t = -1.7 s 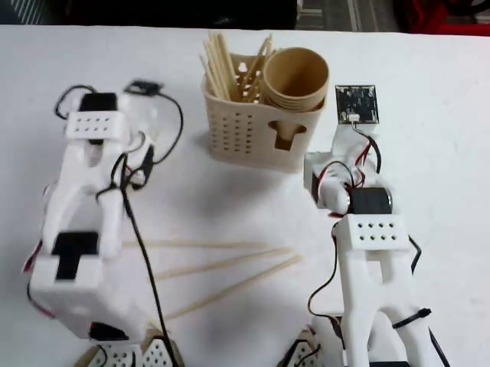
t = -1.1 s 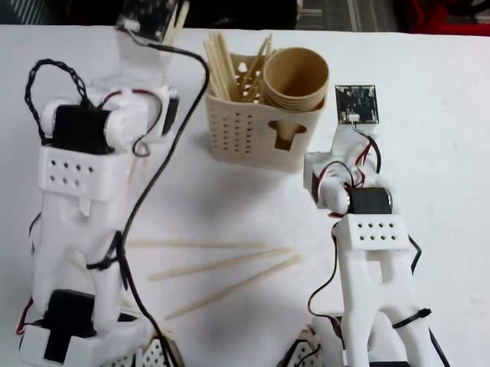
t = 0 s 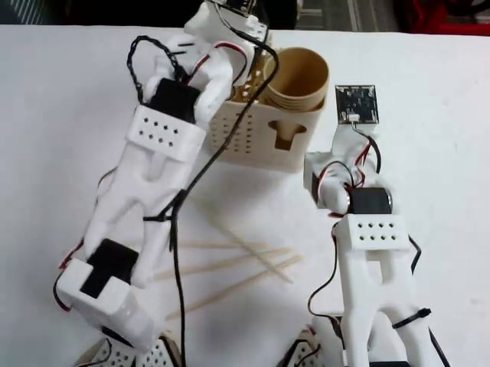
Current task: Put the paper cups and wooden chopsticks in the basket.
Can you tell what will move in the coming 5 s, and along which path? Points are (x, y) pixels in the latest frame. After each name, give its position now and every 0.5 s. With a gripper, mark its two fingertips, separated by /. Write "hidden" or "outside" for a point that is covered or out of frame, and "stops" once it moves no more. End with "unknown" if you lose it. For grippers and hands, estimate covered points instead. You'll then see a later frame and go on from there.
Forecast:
wooden chopstick: (245, 73) (247, 78) (250, 83) (250, 83) (250, 83) (250, 83) (250, 83) hidden hidden hidden hidden
wooden chopstick: (240, 239) (241, 237) (242, 236) (242, 236) (242, 236) (239, 236) (230, 211) (223, 149) (215, 87) (211, 50) hidden
wooden chopstick: (195, 245) (195, 245) (195, 245) (195, 245) (195, 245) (198, 236) (202, 200) (204, 139) (206, 78) (207, 42) hidden
left gripper: (238, 52)/(251, 57) (169, 68)/(197, 76) (100, 85)/(142, 95) (76, 133)/(117, 134) (84, 167)/(120, 167) (89, 191)/(121, 189) (94, 200)/(125, 198) (91, 201)/(122, 199) (89, 201)/(120, 199) stops
right gripper: (331, 167)/(357, 167) (295, 190)/(320, 182) (259, 213)/(283, 196) (222, 245)/(241, 221) (207, 247)/(225, 219) (201, 238)/(214, 218) (202, 199)/(208, 190) (198, 129)/(206, 122) (194, 60)/(204, 54) (199, 20)/(209, 15) (214, 29)/(223, 25)

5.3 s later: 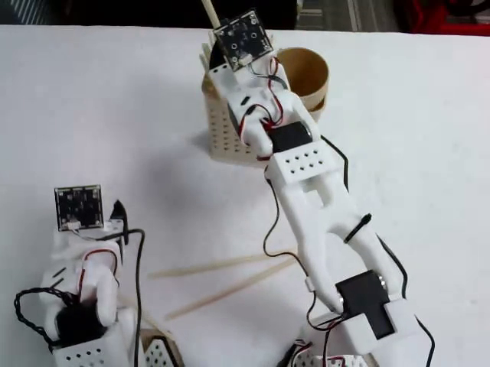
wooden chopstick: (230, 55) (225, 86) stops
wooden chopstick: (227, 46) (222, 89) (220, 94) stops
wooden chopstick: (220, 265) (220, 265) (220, 265) (220, 265) (220, 265) (220, 265) (220, 265) (220, 265) (223, 267) (228, 266) (228, 257)
wooden chopstick: (234, 288) (234, 288) (234, 288) (234, 288) (234, 288) (234, 288) (234, 288) (234, 288) (235, 284) (237, 272) (236, 262)
left gripper: (87, 202)/(118, 200) (88, 200)/(119, 198) (97, 200)/(127, 201) (112, 200)/(141, 209) (127, 200)/(155, 217) (191, 234)/(206, 266) (225, 249)/(241, 287) (238, 254)/(250, 289) (246, 264)/(253, 288) (250, 261)/(254, 270) (251, 240)/(255, 248)
right gripper: (220, 40)/(229, 36) (226, 58)/(252, 47) (263, 92)/(290, 84) (313, 134)/(340, 131) (363, 175)/(390, 178) (382, 178)/(407, 184) stops

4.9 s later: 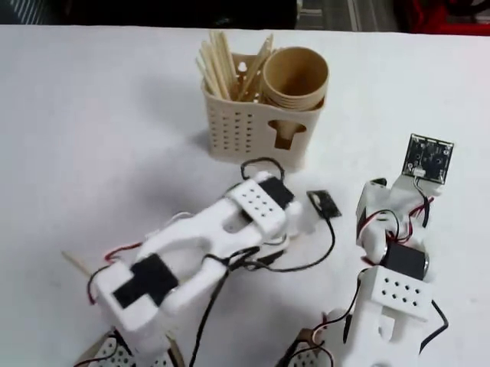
wooden chopstick: (228, 257) hidden (241, 74) (249, 57) (248, 75) (244, 83) stops
wooden chopstick: (236, 262) hidden (245, 77) (253, 60) (252, 76) (249, 83) stops
left gripper: (252, 251)/(256, 258) (249, 199)/(253, 206) (242, 72)/(247, 77) (255, 46)/(261, 50) (250, 44)/(273, 57) (207, 28)/(237, 37) (106, 73)/(143, 74) (72, 153)/(105, 149) (78, 220)/(109, 215) (83, 275)/(112, 269) (88, 278)/(114, 272)

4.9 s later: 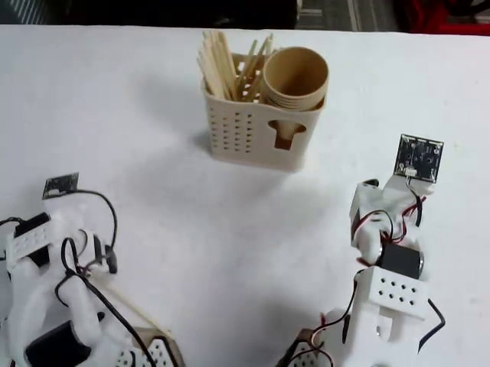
wooden chopstick: (242, 84) (242, 84) (242, 84) (242, 84) (240, 84) (236, 83) (232, 83) stops
wooden chopstick: (118, 295) (121, 293) (120, 272) (122, 188) (139, 128) (178, 104) (216, 80) (224, 80) stops
left gripper: (86, 278)/(115, 272) (95, 275)/(109, 269) (96, 247)/(105, 243) (108, 161)/(116, 159) (129, 97)/(139, 97) (164, 68)/(177, 69) (200, 38)/(216, 41) (177, 31)/(186, 32) (126, 64)/(133, 65) (104, 112)/(110, 112) (129, 155)/(135, 155)
right gripper: (377, 180)/(402, 185) (377, 180)/(402, 185) (377, 180)/(402, 185) (377, 180)/(402, 185) (377, 180)/(402, 185) (377, 180)/(402, 185) (377, 180)/(402, 185) (377, 180)/(402, 185) (389, 171)/(408, 174) (389, 177)/(405, 178) (349, 189)/(363, 188)

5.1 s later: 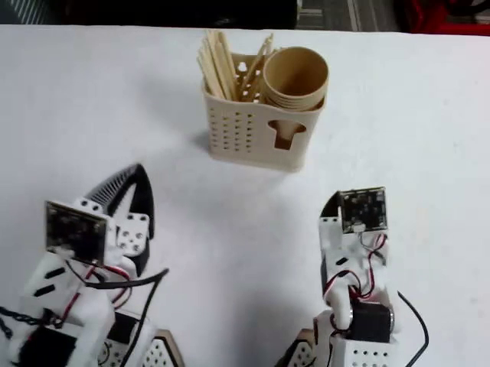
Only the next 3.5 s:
left gripper: (136, 164)/(142, 164) (149, 196)/(156, 197) (151, 220)/(158, 222) (143, 232)/(150, 234) (142, 238)/(149, 239) stops
right gripper: (339, 191)/(353, 190) (327, 215)/(341, 213) (321, 237)/(335, 235) (335, 252)/(348, 252) (357, 259)/(369, 262) (371, 265)/(382, 270) stops

